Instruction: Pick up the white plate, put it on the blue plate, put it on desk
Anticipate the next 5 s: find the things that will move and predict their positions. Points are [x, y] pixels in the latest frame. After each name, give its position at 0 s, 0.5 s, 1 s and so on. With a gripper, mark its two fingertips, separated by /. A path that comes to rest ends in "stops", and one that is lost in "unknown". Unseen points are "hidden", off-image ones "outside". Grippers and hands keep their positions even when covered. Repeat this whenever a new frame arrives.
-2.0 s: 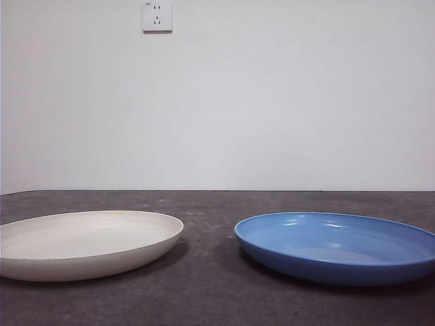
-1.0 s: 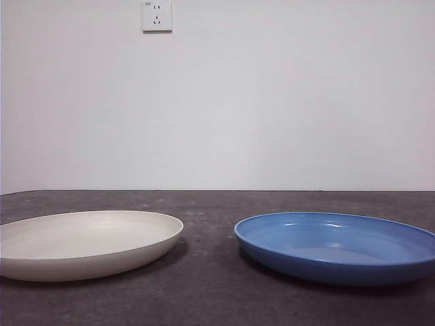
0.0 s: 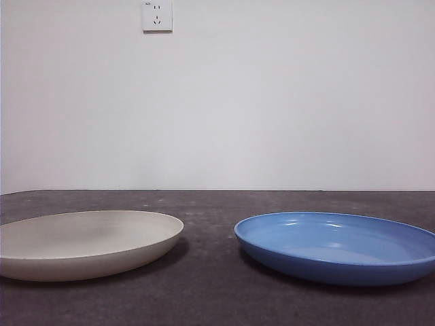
white plate: [83, 244] [83, 244] [83, 244] [83, 244] [83, 244] [83, 244] [83, 244] [83, 244] [83, 244] [89, 243] [106, 233]
left gripper: outside outside outside outside [1, 60]/[66, 5] [1, 106]/[65, 57] [0, 171]/[64, 131] [0, 216]/[63, 183] [0, 232]/[70, 203] [10, 231]/[53, 224] [22, 232]/[33, 229]

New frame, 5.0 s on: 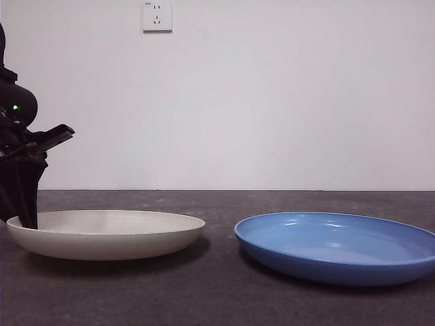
white plate: [106, 234] [108, 217] [171, 163] [255, 137] [316, 152] [334, 205] [339, 226] [338, 228] [336, 230] [334, 234] [334, 234]
left gripper: [22, 233]/[33, 230] [21, 213]/[33, 208] [80, 162]/[91, 156] [158, 139]/[168, 131] [219, 158]/[225, 147] [235, 195]/[244, 187] [240, 210]/[250, 206] [239, 213]/[248, 211] [236, 217]/[257, 210] [222, 206]/[265, 190] [205, 170]/[264, 151]

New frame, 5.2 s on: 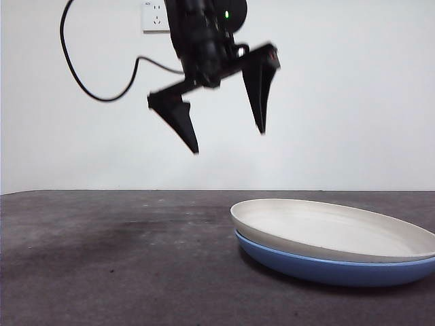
right gripper: outside outside outside outside outside outside [401, 83]/[434, 110] [377, 169]/[434, 193] [365, 215]/[429, 239] [376, 229]/[416, 248] [403, 245]/[411, 250]

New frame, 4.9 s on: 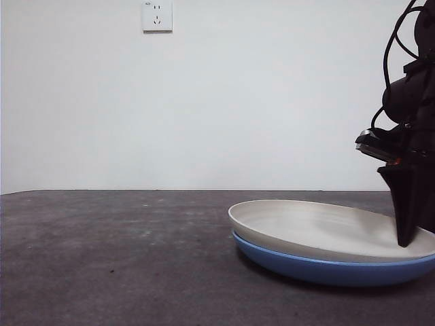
white plate: [332, 234] [329, 231] [300, 212] [263, 213] [229, 225] [219, 232] stops
blue plate: [336, 248] [335, 243] [307, 224] [270, 225] [234, 238] [223, 245] stops
right gripper: [403, 247]/[411, 251] [402, 235]/[410, 240] [372, 208]/[380, 212] [338, 211]/[346, 215] [307, 226]/[315, 230] [298, 240]/[307, 244] [292, 235]/[318, 249] [309, 171]/[376, 194] [364, 8]/[434, 46] outside outside

